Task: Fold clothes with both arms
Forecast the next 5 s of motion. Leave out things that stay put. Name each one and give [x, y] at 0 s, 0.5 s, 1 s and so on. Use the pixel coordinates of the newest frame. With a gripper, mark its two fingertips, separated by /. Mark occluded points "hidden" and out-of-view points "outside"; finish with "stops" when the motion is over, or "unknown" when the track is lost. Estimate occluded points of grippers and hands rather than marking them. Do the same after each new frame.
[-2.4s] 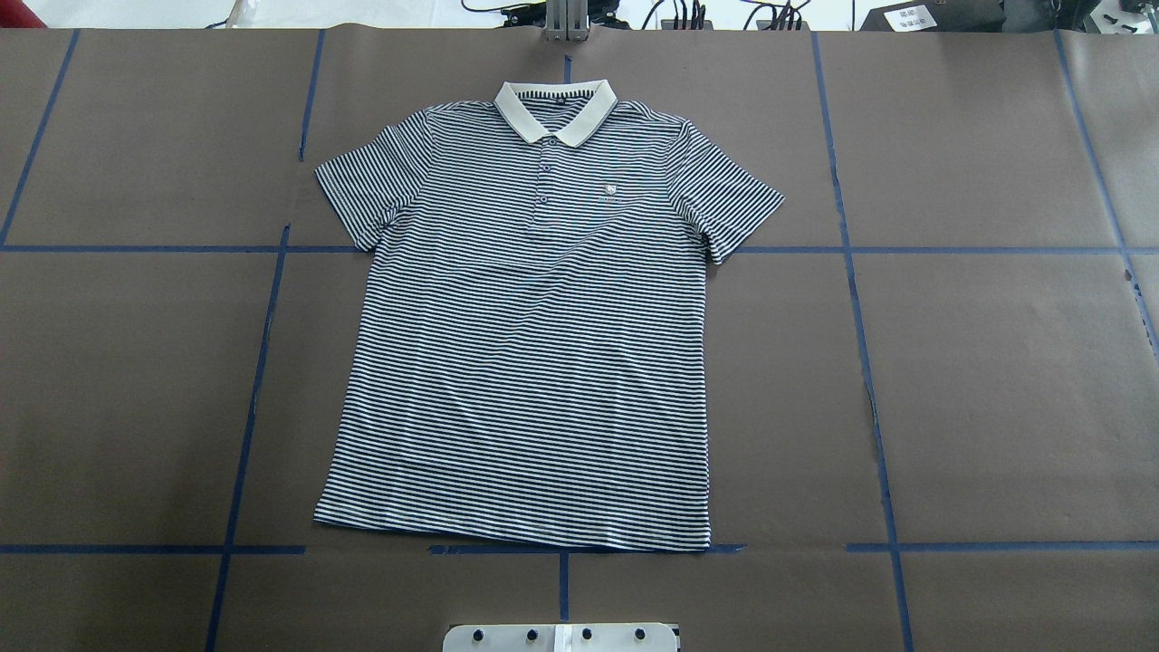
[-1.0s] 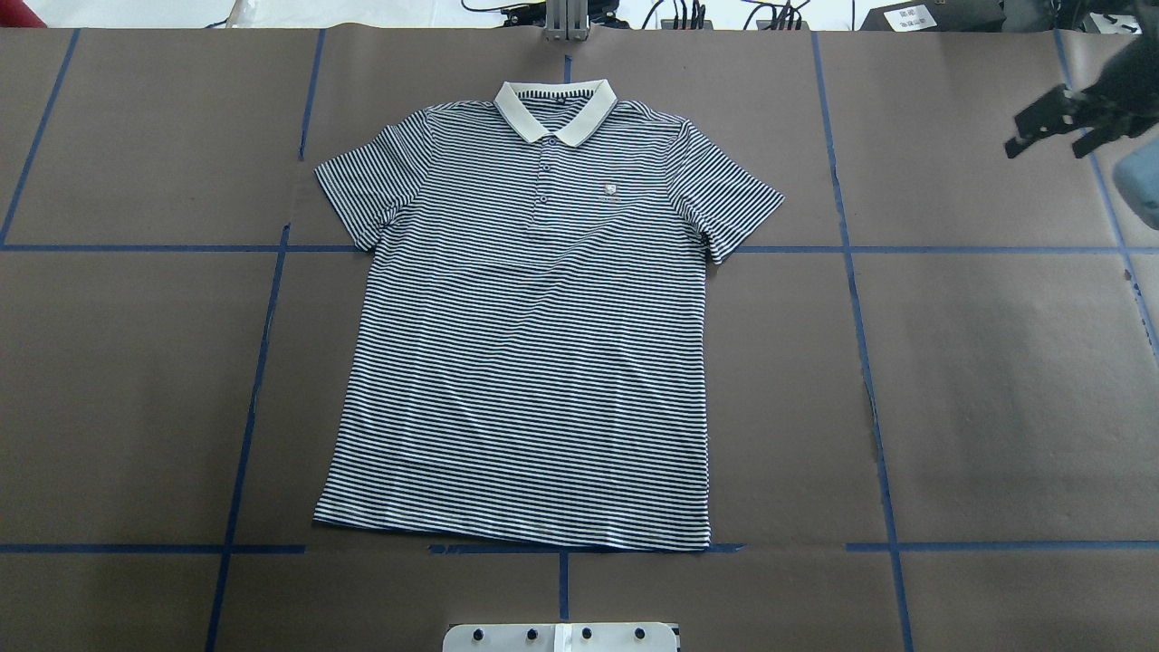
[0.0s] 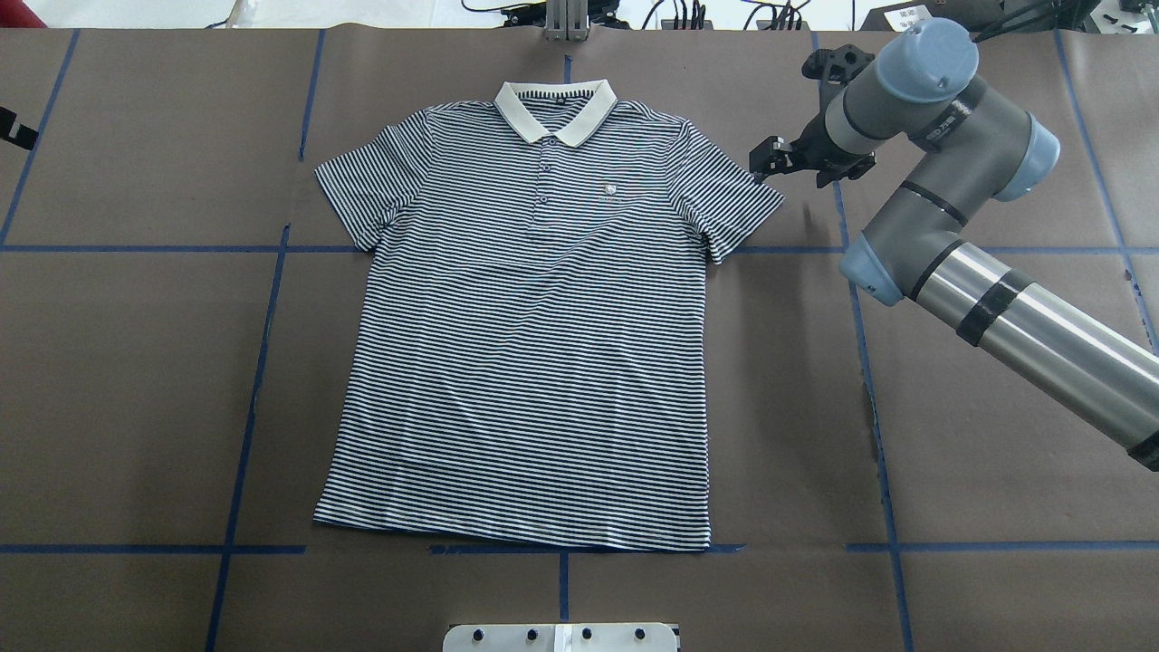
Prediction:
robot's left gripper: outside/[31, 143] outside/[32, 145] outside/[31, 146] outside/[30, 150] outside/[31, 148] outside/[33, 146] outside/[33, 143] outside/[36, 140] [1, 112]/[68, 125] [146, 119]/[213, 124] [245, 141]/[306, 137]
robot's right gripper: [757, 178]/[814, 181] [739, 190]/[795, 191] [745, 195]/[796, 196] [750, 193]/[775, 194] [741, 179]/[742, 179] [667, 166]/[668, 166] [605, 153]/[606, 153] [611, 141]/[614, 142] [594, 144]/[635, 149] [596, 159]/[659, 168] [637, 177]/[703, 188]

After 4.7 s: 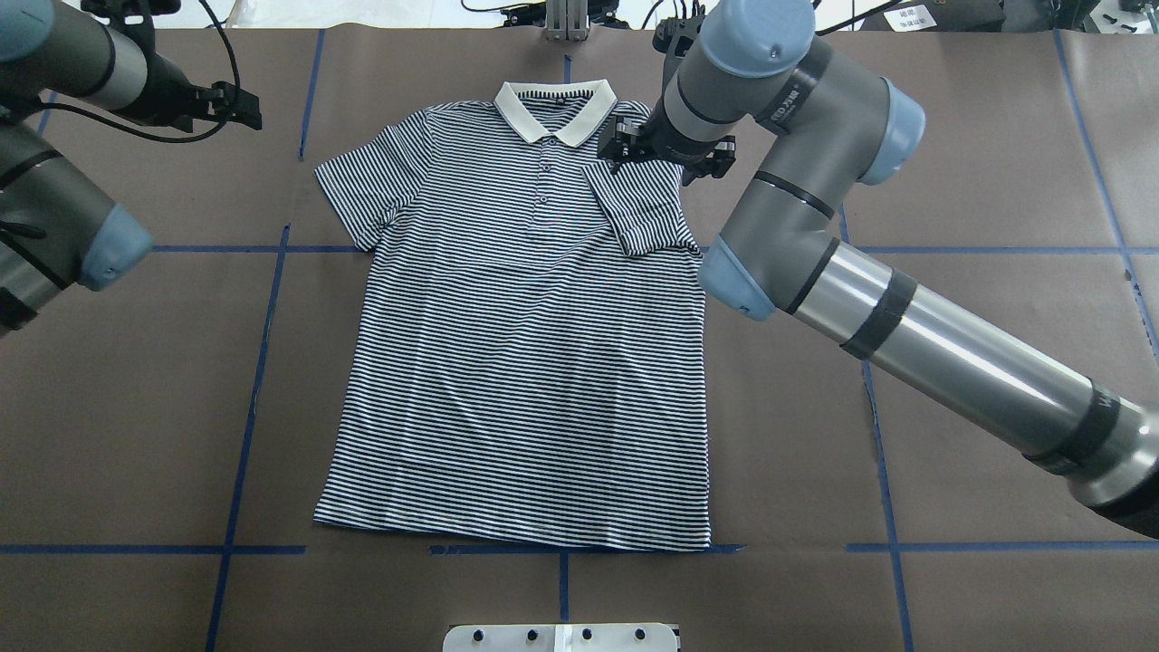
robot's left gripper: [197, 127]/[261, 125] [269, 156]/[329, 152] [286, 161]/[345, 158] [298, 172]/[356, 169] [306, 179]/[358, 175] [326, 174]/[352, 173] [366, 152]/[368, 152] [452, 135]/[453, 135] [493, 147]/[497, 145] [484, 149]/[526, 131] [443, 178]/[503, 161]
robot's right gripper: [616, 169]/[681, 179] [640, 180]/[707, 191] [639, 182]/[706, 193] [640, 181]/[707, 193] [641, 181]/[707, 192] [642, 180]/[709, 191] [647, 181]/[713, 193] [653, 184]/[719, 196] [657, 187]/[723, 199] [657, 187]/[724, 199] [656, 228]/[722, 243]

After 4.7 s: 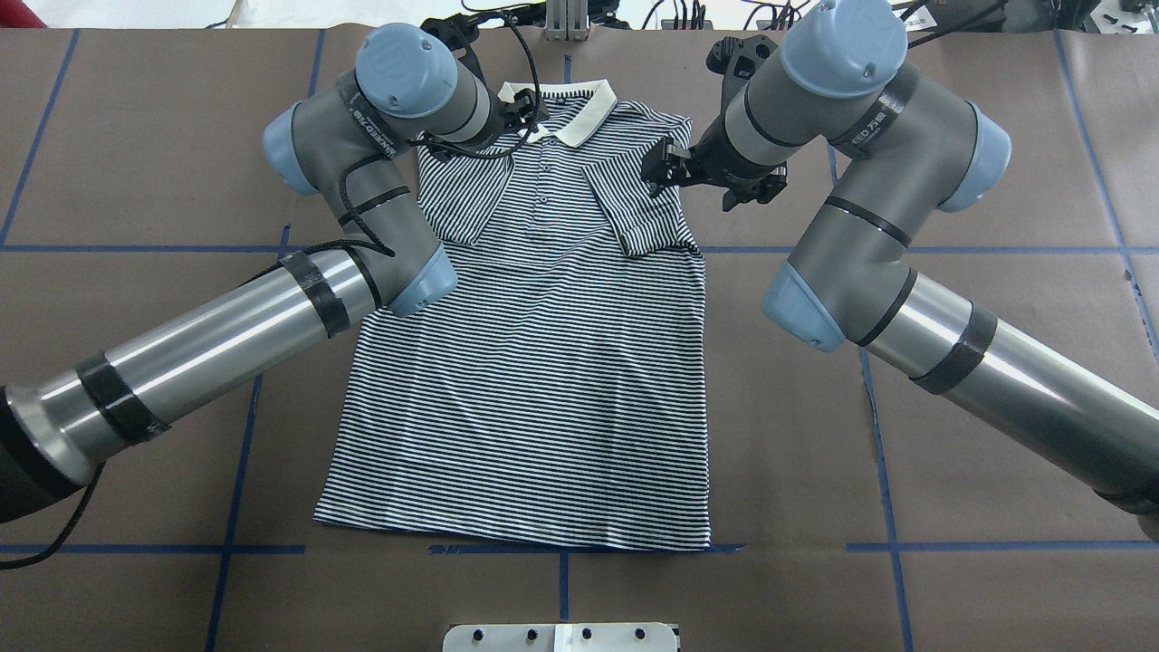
robot's left gripper: [473, 153]/[530, 130] [397, 202]/[460, 190] [343, 227]/[407, 219] [341, 231]/[405, 223] [342, 231]/[406, 223] [342, 232]/[406, 224] [343, 232]/[407, 224] [342, 232]/[406, 225] [341, 233]/[405, 225] [333, 240]/[397, 231] [264, 339]/[328, 317]
robot's right gripper: [655, 194]/[721, 206] [658, 279]/[724, 299] [659, 421]/[724, 447] [671, 502]/[736, 524] [670, 517]/[731, 537] [676, 520]/[724, 535] [678, 521]/[726, 537] [678, 524]/[722, 538] [698, 531]/[701, 532] stops

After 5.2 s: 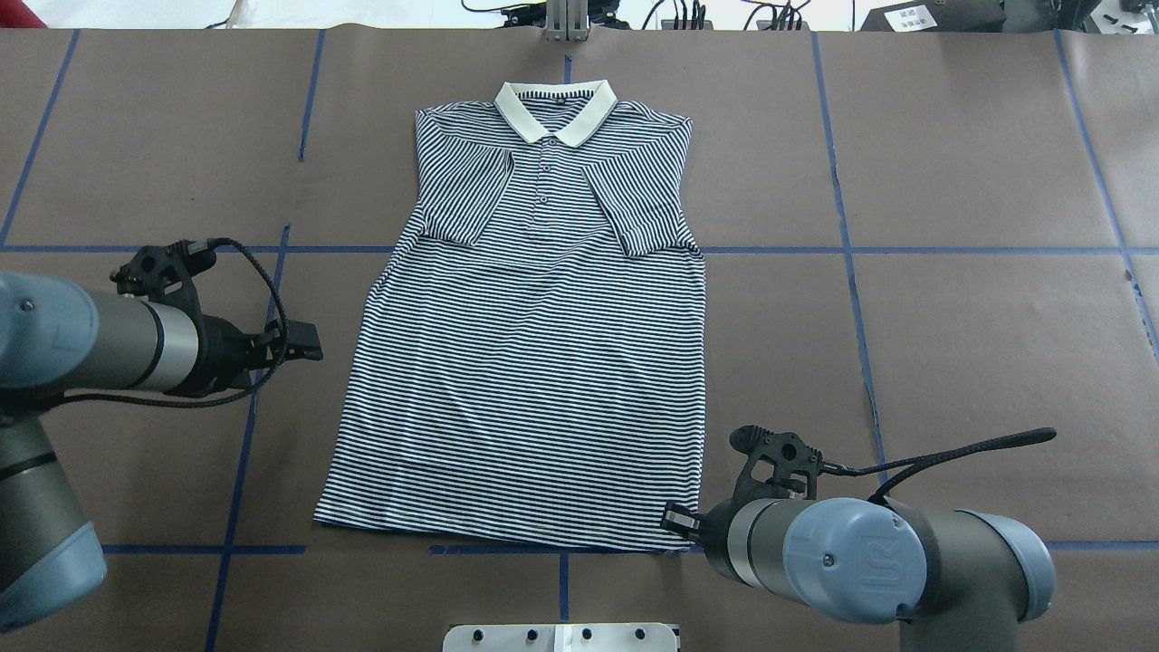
striped polo shirt: [532, 333] [532, 333] [532, 333] [532, 333] [532, 333] [533, 333] [533, 334] [534, 335] [535, 342] [537, 366] [538, 416]
robot's left gripper: [255, 376]/[320, 351] [275, 466]/[340, 434] [300, 486]/[366, 453] [301, 508]/[366, 475] [299, 523]/[364, 490] [303, 521]/[361, 492] [326, 511]/[346, 501] [341, 508]/[343, 507] [344, 514]/[345, 513] [360, 557]/[362, 557] outside
robot's right gripper: [689, 528]/[691, 529] [687, 522]/[688, 522] [686, 518]/[687, 519] [684, 519]/[685, 519] [684, 518]/[685, 519] [685, 514]/[686, 515] [686, 514]/[687, 514] [687, 514]/[688, 515] [695, 508]/[696, 508] [719, 524]/[721, 525] [763, 576]/[764, 576]

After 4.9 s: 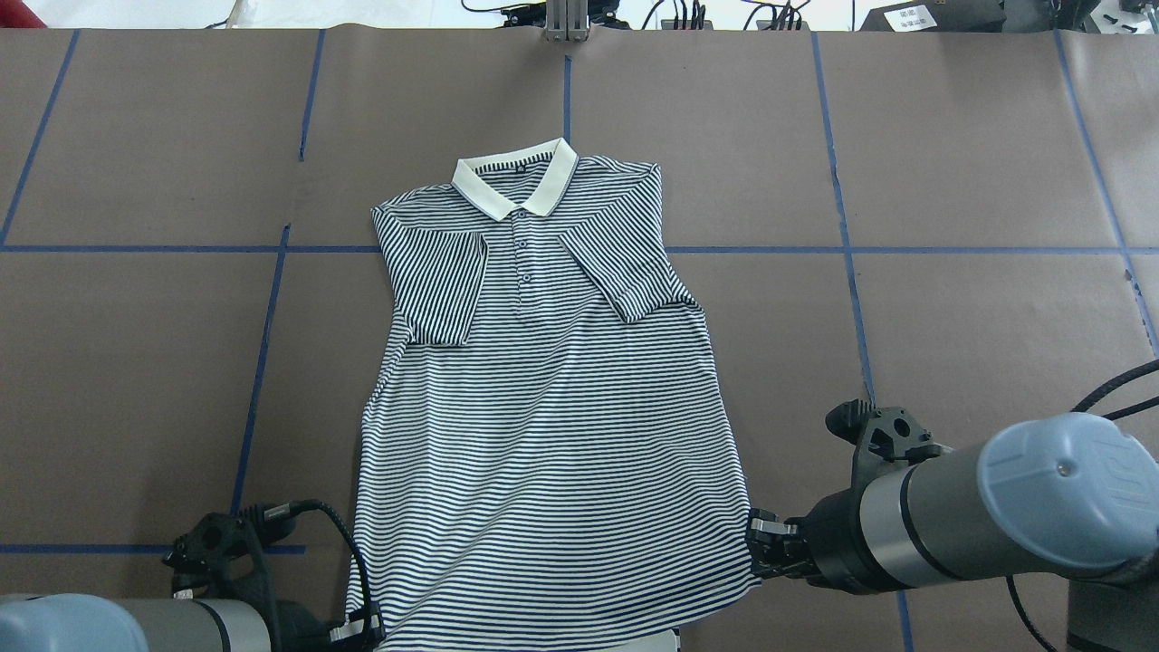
striped polo shirt: [541, 420] [530, 405] [531, 364] [528, 327] [522, 309] [523, 300] stops
robot's left gripper: [366, 635]/[368, 634] outside [350, 499]/[352, 498] [351, 338]/[353, 337] [355, 269]/[356, 268] [343, 246]/[345, 245] [348, 234]/[349, 234] [354, 231]/[355, 231] [326, 222]/[367, 203] [312, 220]/[372, 193] [317, 216]/[377, 187]
robot's right gripper: [752, 562]/[754, 563] [748, 543]/[749, 544] [694, 368]/[696, 369] [697, 236]/[698, 236] [665, 181]/[666, 181] [674, 162]/[675, 162] [670, 154]/[671, 154] [666, 154]/[667, 155] [654, 153]/[692, 163] [657, 225]/[717, 238] [665, 307]/[721, 318]

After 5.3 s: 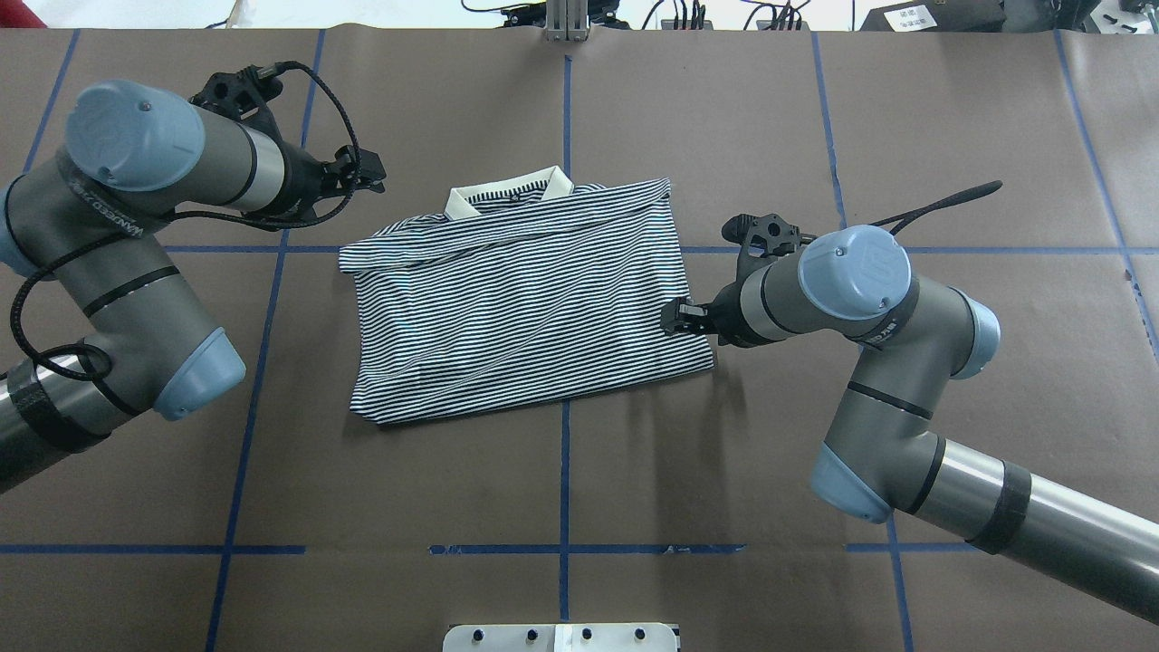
striped polo shirt: [525, 299] [525, 299] [526, 300] [561, 329] [639, 391] [673, 426] stops
robot's left gripper: [318, 215]/[379, 186] [319, 213]/[379, 185] [319, 213]/[380, 184] [320, 212]/[381, 184] [323, 210]/[384, 182] [337, 231]/[398, 200] [423, 407]/[482, 362] [455, 544]/[509, 492] [459, 547]/[511, 496] [467, 536]/[517, 487] [471, 527]/[516, 483]
robot's right gripper: [669, 328]/[717, 337] [678, 341]/[710, 347] [700, 351]/[700, 351] [737, 397]/[738, 397] [824, 506]/[824, 506] [849, 563]/[874, 562] [780, 473]/[845, 476] [766, 402]/[833, 411] stops

